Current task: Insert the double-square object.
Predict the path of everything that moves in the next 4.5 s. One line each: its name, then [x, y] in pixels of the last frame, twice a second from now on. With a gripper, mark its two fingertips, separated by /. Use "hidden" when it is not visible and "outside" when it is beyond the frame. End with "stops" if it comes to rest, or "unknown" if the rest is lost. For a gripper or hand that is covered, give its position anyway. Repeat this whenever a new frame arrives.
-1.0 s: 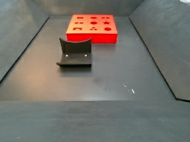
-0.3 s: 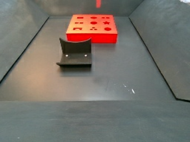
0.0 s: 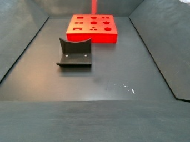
red double-square peg: [94, 4] [90, 9] [86, 9] [83, 9] [82, 9] [80, 9] [79, 10] [77, 11] [78, 12] [79, 13]
robot gripper: outside [93, 6]/[88, 4] [88, 5]/[84, 3] [84, 5]/[82, 3] [82, 5]/[82, 3] [80, 5]/[80, 4] [79, 6]/[79, 4] [77, 7]/[78, 5] [78, 9]/[78, 7] [78, 11]/[79, 9]

